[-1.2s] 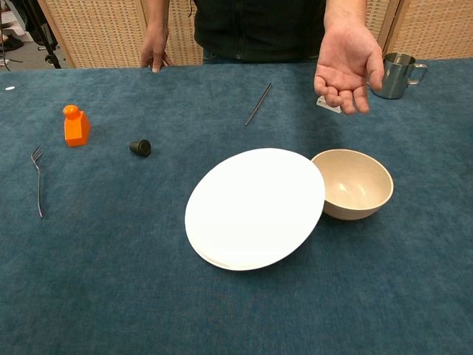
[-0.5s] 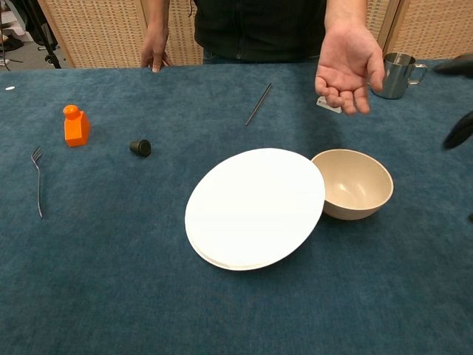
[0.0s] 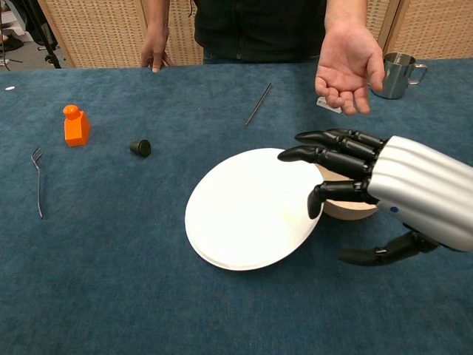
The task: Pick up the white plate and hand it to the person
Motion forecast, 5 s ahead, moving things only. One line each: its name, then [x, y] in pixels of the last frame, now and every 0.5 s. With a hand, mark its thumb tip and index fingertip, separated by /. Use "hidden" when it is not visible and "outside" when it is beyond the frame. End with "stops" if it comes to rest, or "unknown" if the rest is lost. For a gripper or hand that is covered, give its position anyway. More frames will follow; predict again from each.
white plate: [255, 209] [255, 209] [254, 210] [252, 208] [245, 194] [232, 144] [229, 41] [298, 15] [343, 38] [359, 45] [360, 49]
silver and black robot hand: [341, 256]/[313, 217] [312, 245]/[296, 223] [296, 246]/[288, 232] [286, 236]/[280, 229] [270, 204]/[267, 200] [253, 134]/[250, 125] [249, 21]/[248, 6] [325, 9]/[323, 6] [389, 44]/[387, 34] [416, 75]/[412, 63] outside
human hand on the right: [378, 89]/[365, 113] [377, 90]/[365, 113] [377, 90]/[365, 113] [377, 90]/[364, 113] [378, 89]/[366, 112] [378, 90]/[365, 113] [376, 91]/[364, 114] [372, 89]/[358, 112] [368, 81]/[356, 104] [371, 70]/[362, 94] [376, 67]/[362, 92]

